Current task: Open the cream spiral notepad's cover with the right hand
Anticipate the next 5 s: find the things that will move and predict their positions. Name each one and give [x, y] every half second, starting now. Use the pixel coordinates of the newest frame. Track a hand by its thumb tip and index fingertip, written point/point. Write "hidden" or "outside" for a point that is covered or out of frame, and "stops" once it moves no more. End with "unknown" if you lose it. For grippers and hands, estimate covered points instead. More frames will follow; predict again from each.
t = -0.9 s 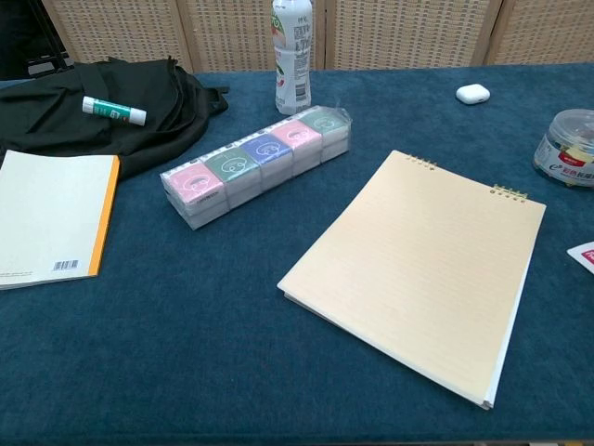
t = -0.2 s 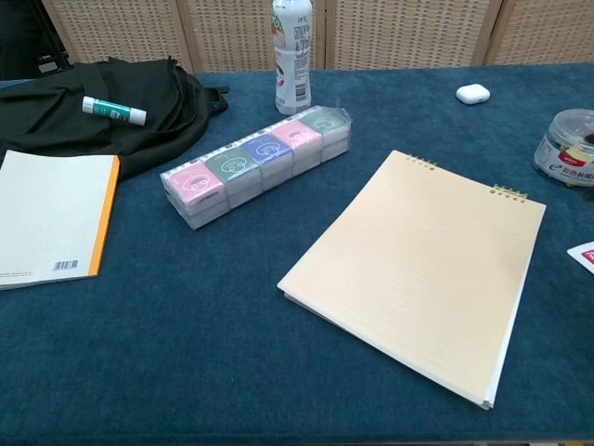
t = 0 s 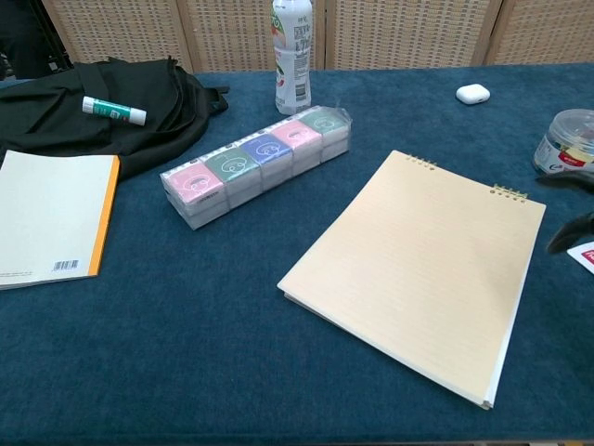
cream spiral notepad: [428, 269] [428, 269] [428, 269] [428, 269] [425, 267] [420, 262] [415, 257] [415, 256] [415, 256] [416, 265] [422, 289]
five-fingered robot hand: [592, 313]/[550, 250] [553, 360]/[495, 305] [526, 391]/[466, 341] [506, 386]/[455, 342] [485, 379]/[438, 338] [464, 366]/[422, 327] [451, 340]/[407, 299] [445, 322]/[397, 278] [441, 315]/[414, 286] [452, 333]/[436, 309] [471, 339]/[454, 313]

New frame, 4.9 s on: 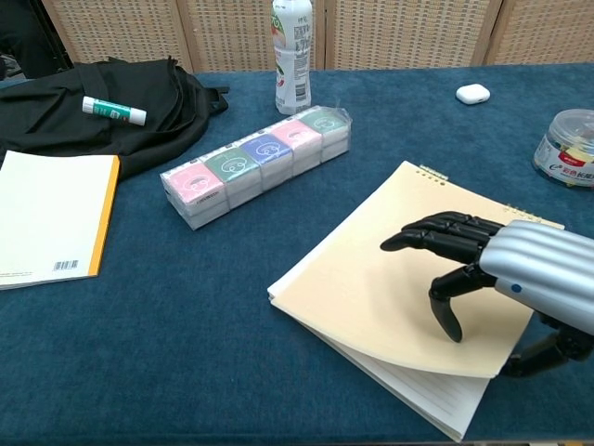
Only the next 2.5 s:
cream spiral notepad: [422, 289] [422, 291] [441, 230] [450, 238] [459, 243] [465, 233]
five-fingered robot hand: [479, 365]/[459, 340] [441, 234]/[435, 206] [510, 82]/[520, 51] outside outside outside

